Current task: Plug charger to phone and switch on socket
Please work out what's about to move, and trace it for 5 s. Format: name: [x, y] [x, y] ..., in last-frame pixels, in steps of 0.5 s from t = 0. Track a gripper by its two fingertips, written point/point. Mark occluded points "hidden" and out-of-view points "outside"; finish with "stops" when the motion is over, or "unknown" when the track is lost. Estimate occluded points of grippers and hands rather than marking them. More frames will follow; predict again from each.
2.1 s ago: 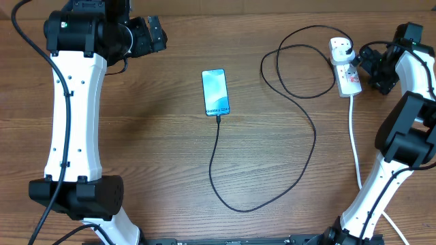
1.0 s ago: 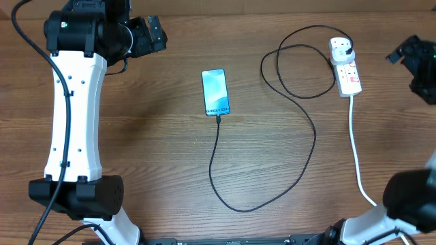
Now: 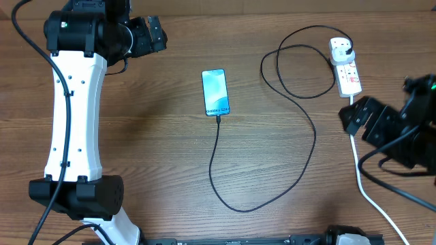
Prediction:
robot's right gripper: [341, 118]/[379, 138] [329, 123]/[364, 144] [329, 125]/[365, 142] [328, 145]/[365, 156] [317, 153]/[352, 154] [307, 155]/[342, 146] [309, 148]/[345, 140] [306, 140]/[342, 130] [306, 138]/[342, 128] stops

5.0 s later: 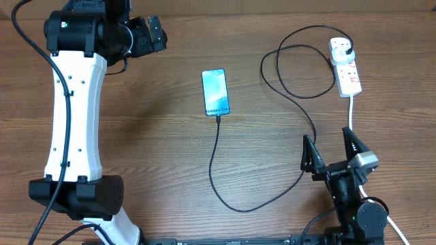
robot's right gripper: [308, 136]/[344, 128] [303, 140]/[337, 135] [304, 140]/[338, 135] [304, 139]/[339, 135] stops

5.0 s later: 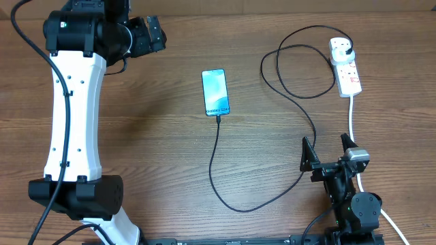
robot's left gripper: [126, 52]/[162, 39] [126, 57]/[162, 44] [125, 63]/[162, 52] [135, 76]/[174, 69] [124, 108]/[165, 102] [117, 127]/[157, 121] [125, 135]/[163, 136] [126, 135]/[163, 138] [122, 137]/[159, 139] [123, 138]/[160, 140] [123, 144]/[158, 143]

